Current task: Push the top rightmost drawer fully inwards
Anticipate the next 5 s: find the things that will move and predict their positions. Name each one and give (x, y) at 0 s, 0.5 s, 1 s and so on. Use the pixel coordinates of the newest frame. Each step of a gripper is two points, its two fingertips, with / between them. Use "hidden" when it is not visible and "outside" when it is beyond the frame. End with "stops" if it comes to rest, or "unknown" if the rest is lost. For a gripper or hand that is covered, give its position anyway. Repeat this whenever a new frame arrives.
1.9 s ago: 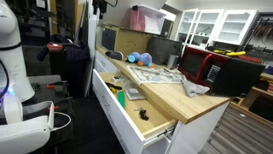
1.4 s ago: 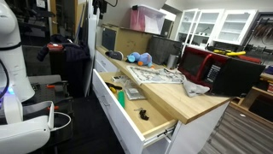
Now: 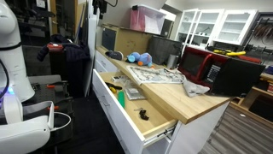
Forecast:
gripper: (101, 19)/(95, 15) (101, 19)/(95, 15) (101, 19)/(95, 15) (102, 25)/(98, 21) (100, 39)/(98, 36) (97, 51)/(96, 48) (91, 57)/(92, 55) (91, 57)/(92, 54) (91, 63)/(93, 60) (94, 71)/(98, 68) (93, 82)/(96, 78)

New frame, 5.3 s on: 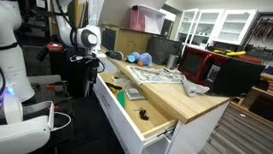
white drawer with wooden interior: (126, 105) (126, 105) (126, 105) (128, 104) (134, 103) (141, 101) (147, 100) (150, 99) stops
gripper: (92, 86)/(95, 83) (95, 89)/(96, 88) (96, 88)/(96, 88) (102, 89)/(102, 89) (109, 90)/(109, 90) (116, 87)/(116, 87) (123, 85)/(123, 85) (127, 85)/(127, 85) (121, 85)/(120, 83) (109, 84)/(110, 79) (103, 77)/(105, 73)

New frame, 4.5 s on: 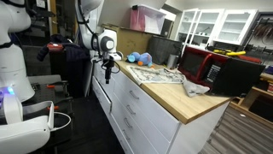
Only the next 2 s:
gripper: (108, 83)/(109, 79) (103, 76)/(105, 72) (105, 61)/(105, 57) (103, 49)/(102, 46) (98, 45)/(98, 42)

